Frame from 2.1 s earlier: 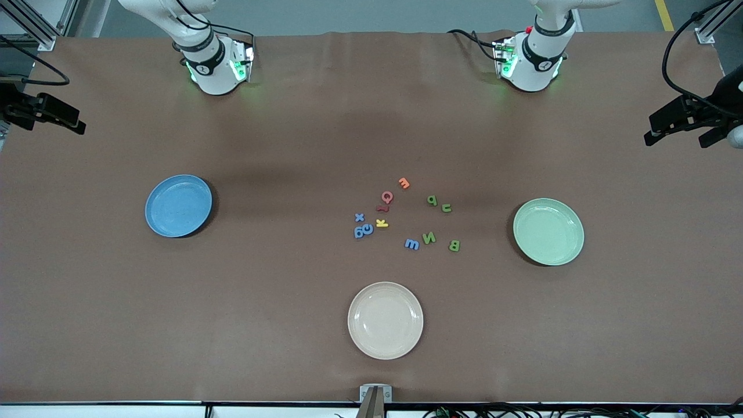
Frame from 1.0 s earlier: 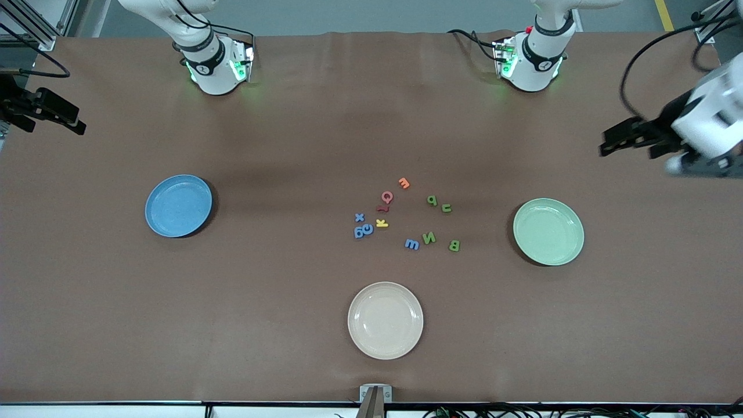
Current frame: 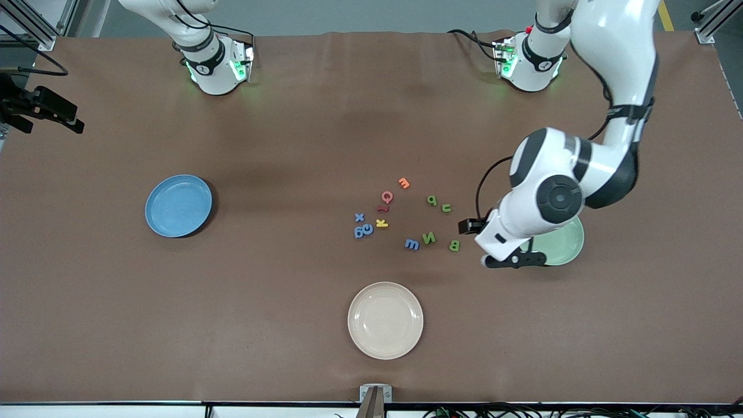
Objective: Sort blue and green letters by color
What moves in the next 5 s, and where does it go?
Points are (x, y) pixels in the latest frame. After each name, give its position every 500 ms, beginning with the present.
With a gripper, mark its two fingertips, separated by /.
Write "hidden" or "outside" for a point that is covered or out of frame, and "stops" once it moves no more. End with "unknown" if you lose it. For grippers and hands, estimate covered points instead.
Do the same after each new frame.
green letter B: (454, 245) hidden hidden hidden hidden hidden hidden hidden hidden hidden (532, 223)
robot's left gripper: (468, 230)/(503, 228) (446, 240)/(478, 239) (444, 250)/(471, 250) (443, 248)/(465, 248) (444, 248)/(461, 249) (449, 249)/(458, 249) (470, 247)/(480, 247) (519, 227)/(528, 229) (531, 225)/(541, 226) (528, 222)/(542, 224) (520, 224)/(542, 229)
robot's right gripper: (34, 129)/(81, 130) (33, 129)/(81, 130) (36, 129)/(83, 129) (37, 129)/(85, 129) (51, 148)/(96, 148) (84, 178)/(125, 179) (163, 185)/(200, 192) (283, 196)/(315, 205) (331, 208)/(355, 215) (337, 212)/(360, 213) (341, 217)/(362, 217)

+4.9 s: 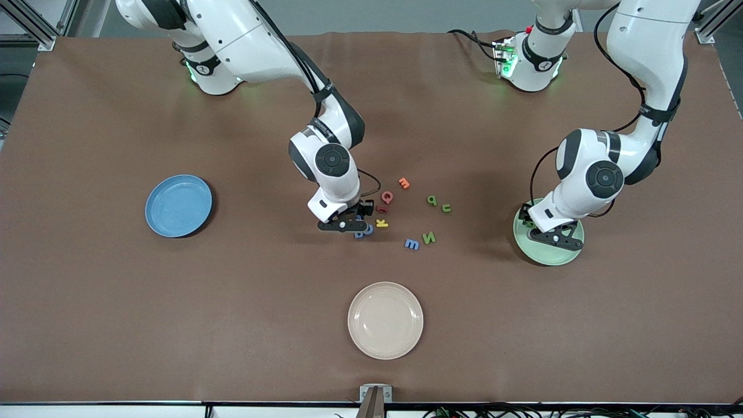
robot's left gripper: (524, 223)/(546, 228) (482, 227)/(504, 228) (436, 247)/(456, 240) (417, 247)/(437, 238) (418, 243)/(440, 234) (417, 243)/(443, 231) (421, 241)/(439, 233) (426, 239)/(435, 235) (435, 236)/(445, 233) (485, 227)/(496, 226) (528, 219)/(540, 219)
robot's right gripper: (340, 216)/(361, 217) (346, 215)/(367, 215) (348, 214)/(368, 214) (353, 212)/(369, 211) (354, 213)/(369, 212) (354, 216)/(369, 215) (351, 220)/(360, 219) (297, 219)/(306, 217) (202, 203)/(211, 199) (167, 199)/(175, 194) (159, 202)/(184, 187)

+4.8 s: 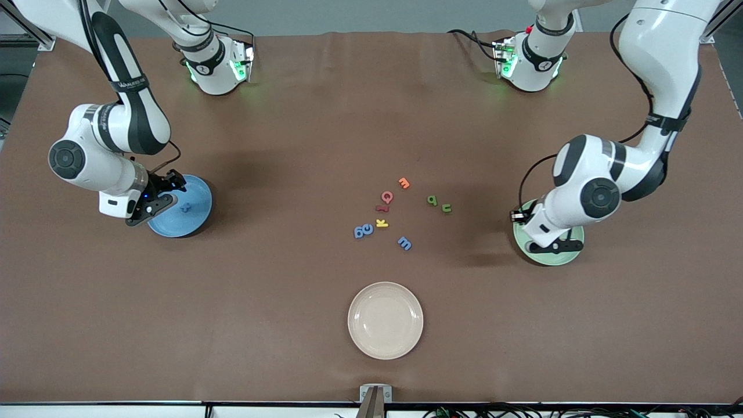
robot's left gripper: (517, 220)/(528, 219) (541, 220)/(552, 220) (544, 220)/(555, 220) (543, 218)/(558, 219) (526, 221)/(557, 223) (486, 221)/(517, 216) (446, 213)/(475, 208) (441, 210)/(462, 207) (438, 210)/(457, 208) (441, 211)/(456, 208) (445, 210)/(454, 209)
robot's right gripper: (163, 201)/(182, 189) (148, 198)/(178, 185) (116, 199)/(152, 192) (147, 200)/(181, 211) (257, 194)/(279, 219) (319, 207)/(333, 235) (340, 216)/(351, 243) (349, 217)/(360, 241) (351, 221)/(361, 242) (353, 224)/(360, 240) (354, 228)/(359, 238)

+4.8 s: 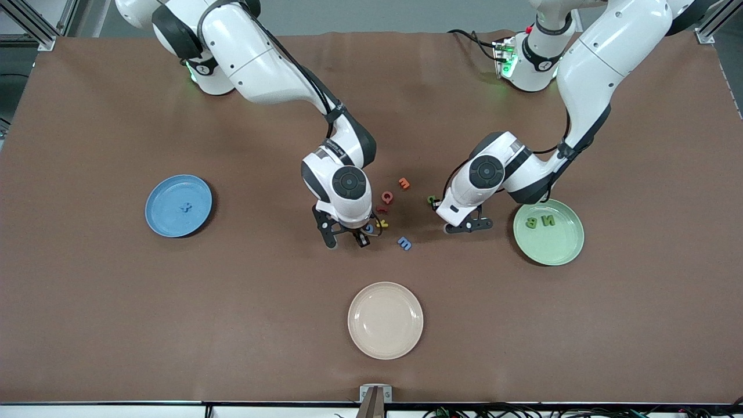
robot's left gripper: (443, 211)/(455, 209) (445, 211)/(454, 210) (474, 223)/(483, 221) (527, 236)/(536, 236) (550, 245)/(560, 245) (555, 245)/(564, 245) (552, 245)/(572, 245) (533, 240)/(562, 240) (492, 230)/(522, 224) (446, 217)/(474, 207) (430, 213)/(453, 204)
robot's right gripper: (354, 228)/(359, 238) (350, 229)/(355, 239) (299, 223)/(308, 232) (223, 197)/(235, 203) (178, 186)/(189, 189) (164, 189)/(175, 191) (151, 187)/(178, 192) (186, 190)/(214, 200) (262, 192)/(286, 208) (335, 203)/(351, 227) (354, 213)/(366, 239)

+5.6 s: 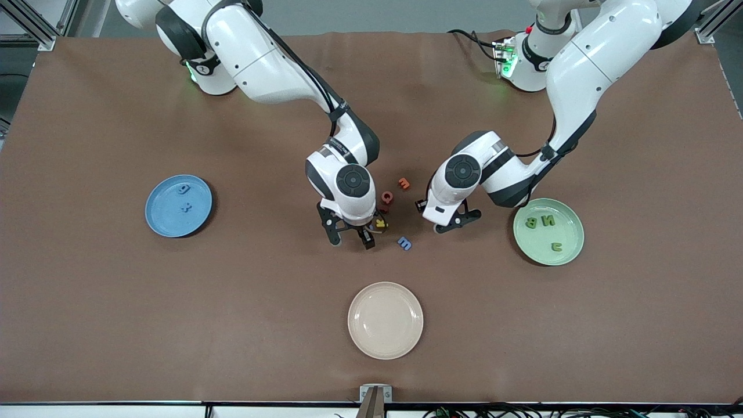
robot's left gripper: (425, 208)/(445, 200) (425, 205)/(442, 198) (424, 205)/(438, 200) (425, 203)/(438, 199) (427, 202)/(435, 199) (433, 209)/(441, 206) (470, 225)/(479, 223) (517, 240)/(526, 237) (538, 244)/(546, 242) stops
robot's right gripper: (355, 217)/(366, 242) (359, 218)/(369, 242) (362, 221)/(371, 240) (366, 226)/(370, 236) (345, 224)/(351, 233) (286, 215)/(295, 223) (231, 190)/(241, 196) (197, 185)/(207, 190) (179, 187)/(192, 193) (173, 183)/(199, 194) (216, 187)/(242, 201)

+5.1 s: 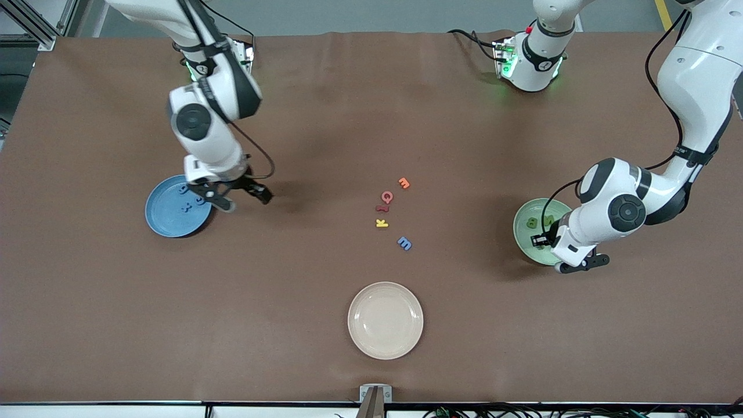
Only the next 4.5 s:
robot's left gripper: (536, 243)/(547, 241) (533, 246)/(555, 241) (533, 249)/(560, 242) (538, 248)/(567, 241) (545, 234)/(575, 234) (555, 224)/(586, 226) (595, 219)/(632, 220) (631, 199)/(673, 200) (665, 187)/(712, 189) (665, 197)/(713, 198)
robot's right gripper: (236, 187)/(262, 201) (309, 192)/(332, 212) (343, 205)/(356, 232) (343, 209)/(370, 225) (347, 226)/(379, 221) (378, 246)/(408, 237) (391, 249)/(415, 238) (392, 250)/(412, 239) stops

